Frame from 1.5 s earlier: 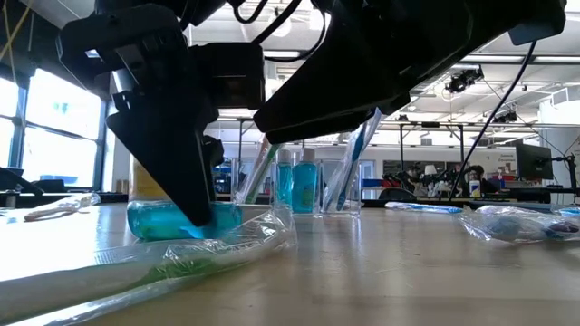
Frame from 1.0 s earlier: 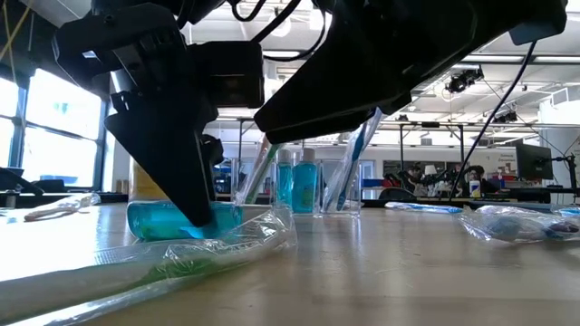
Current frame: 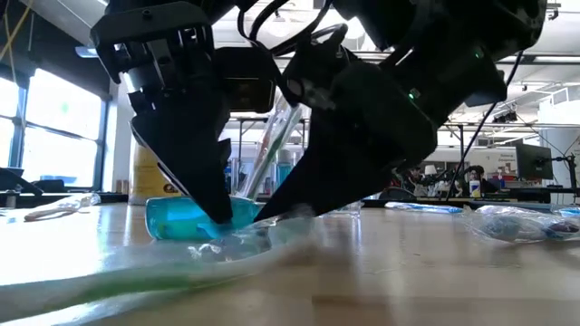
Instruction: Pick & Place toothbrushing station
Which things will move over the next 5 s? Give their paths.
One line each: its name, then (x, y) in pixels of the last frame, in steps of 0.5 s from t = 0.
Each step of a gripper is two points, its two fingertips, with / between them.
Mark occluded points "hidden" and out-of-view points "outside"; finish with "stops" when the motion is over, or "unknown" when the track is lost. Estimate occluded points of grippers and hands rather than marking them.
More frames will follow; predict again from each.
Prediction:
small blue mouthwash bottle: (217, 218) (221, 219) (224, 219) (315, 181) (358, 97) (353, 87) (333, 104) (312, 122) (304, 126) (301, 136) (301, 160)
robot's left gripper: (169, 307)/(165, 310) (176, 306)/(172, 309) (191, 287)/(180, 293) (186, 224)/(167, 217) (174, 158)/(154, 157) (186, 127)/(165, 123) (232, 111)/(222, 94) (228, 123)/(217, 102) (219, 102)/(198, 72) (213, 98)/(190, 65) (211, 98)/(187, 65)
robot's right gripper: (260, 225)/(269, 228) (275, 240)/(276, 240) (280, 244)/(279, 242) (358, 208)/(353, 205) (391, 86)/(386, 84) (370, 94)/(366, 89) (357, 99)/(350, 92) (328, 104)/(320, 96) (319, 111)/(310, 103) (318, 120)/(308, 114) (318, 137)/(300, 129)

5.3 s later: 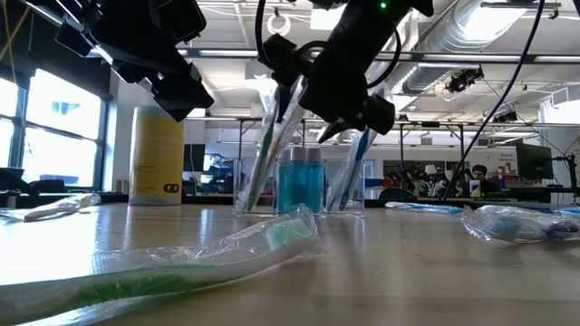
wrapped blue toothbrush: (423, 207) (423, 207) (423, 207) (423, 207) (423, 207) (423, 207) (423, 207) (423, 207) (422, 191) (431, 150) (428, 118)
robot's left gripper: (209, 102)/(184, 69) (210, 100)/(186, 67) (212, 98)/(189, 62) (212, 98)/(190, 63) (211, 99)/(191, 62) (216, 102)/(199, 68) (218, 125)/(203, 96) (224, 122)/(210, 92) stops
robot's right gripper: (320, 139)/(284, 117) (326, 107)/(295, 74) (361, 0)/outside (431, 48)/(450, 46) (437, 135)/(463, 127) (412, 176)/(435, 172) (405, 217)/(427, 211) (410, 220)/(425, 219) (413, 213)/(415, 212) (401, 135)/(402, 135) (431, 109)/(432, 109)

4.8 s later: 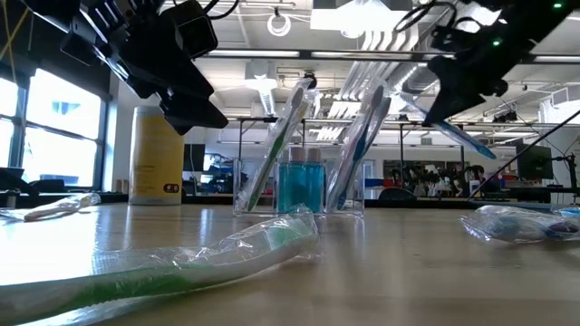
wrapped blue toothbrush: (443, 125) (406, 108) (371, 96) (344, 106) (328, 125) (331, 128) stops
wrapped blue toothbrush: (358, 148) (352, 145) (346, 143) (338, 144) (333, 145) (331, 145) stops
robot's left gripper: (224, 123)/(209, 94) (225, 123)/(211, 94) (226, 122)/(213, 94) (223, 123)/(209, 94) (222, 125)/(208, 98) (225, 123)/(210, 96) (226, 121)/(211, 94) (226, 122)/(211, 94) (226, 122)/(212, 95) (245, 100)/(234, 73) (282, 38)/(288, 27)
robot's right gripper: (427, 123)/(428, 123) (409, 67)/(410, 67) (346, 79)/(348, 79) (323, 79)/(324, 79) (315, 106)/(316, 106) (320, 116)/(322, 116) (318, 116)/(321, 116) (317, 116)/(329, 113) (320, 92)/(335, 88) (324, 55)/(339, 56) outside

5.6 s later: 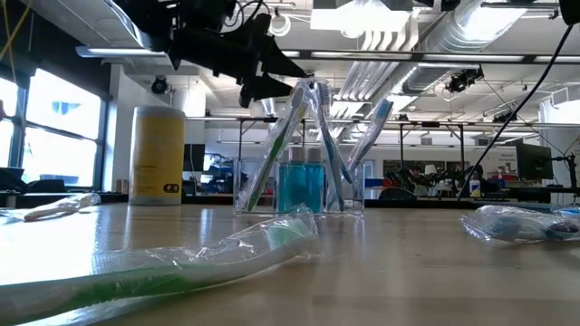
wrapped blue toothbrush: (330, 131) (330, 131) (330, 131) (330, 134) (337, 139) (343, 144) stops
robot's left gripper: (296, 91)/(303, 75) (301, 90)/(308, 72) (303, 97)/(309, 84) (307, 88)/(307, 87) (320, 62)/(320, 62) (340, 89)/(340, 89) (337, 93)/(339, 87) (327, 60)/(329, 44) (245, 34)/(243, 10) (94, 88)/(87, 75) (53, 120)/(72, 124)
robot's right gripper: outside outside outside outside outside outside (364, 3)/(376, 9) (364, 4)/(376, 10) (367, 11)/(380, 15) stops

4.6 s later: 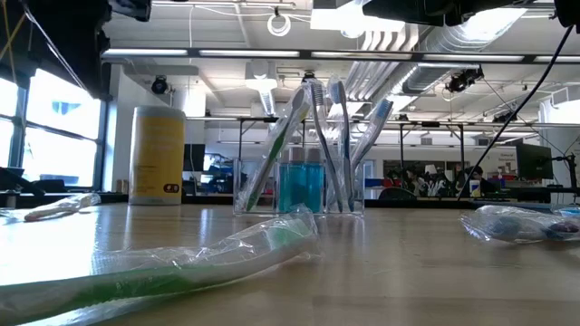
wrapped pink toothbrush: (60, 207) (60, 207) (60, 207) (63, 207) (92, 205) (146, 189) (180, 132) (215, 74) (242, 65) (266, 88) (263, 120)
robot's left gripper: (101, 97)/(98, 89) (37, 128)/(58, 133) (52, 182)/(74, 186) (46, 216)/(72, 218) (87, 213)/(99, 215) (159, 192)/(159, 192) (213, 74)/(213, 73) (222, 40)/(222, 40) (239, 69)/(239, 69) (267, 92)/(267, 91) (266, 140)/(266, 139)
robot's right gripper: (365, 10)/(377, 14) (364, 13)/(377, 17) (362, 8)/(374, 15) (362, 15)/(373, 20) (362, 17)/(373, 21) (362, 17)/(373, 21) (362, 23)/(373, 26) (355, 17)/(364, 24) (350, 12)/(359, 22) stops

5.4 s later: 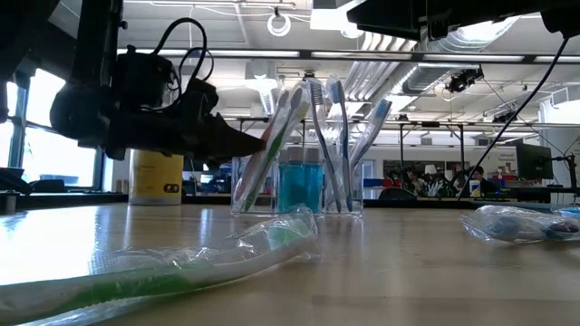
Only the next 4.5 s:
robot's left gripper: (264, 148)/(264, 147) (262, 152)/(261, 150) (262, 149)/(262, 143) (255, 115)/(254, 108) (186, 102)/(175, 89) (58, 114)/(73, 92) outside outside outside outside

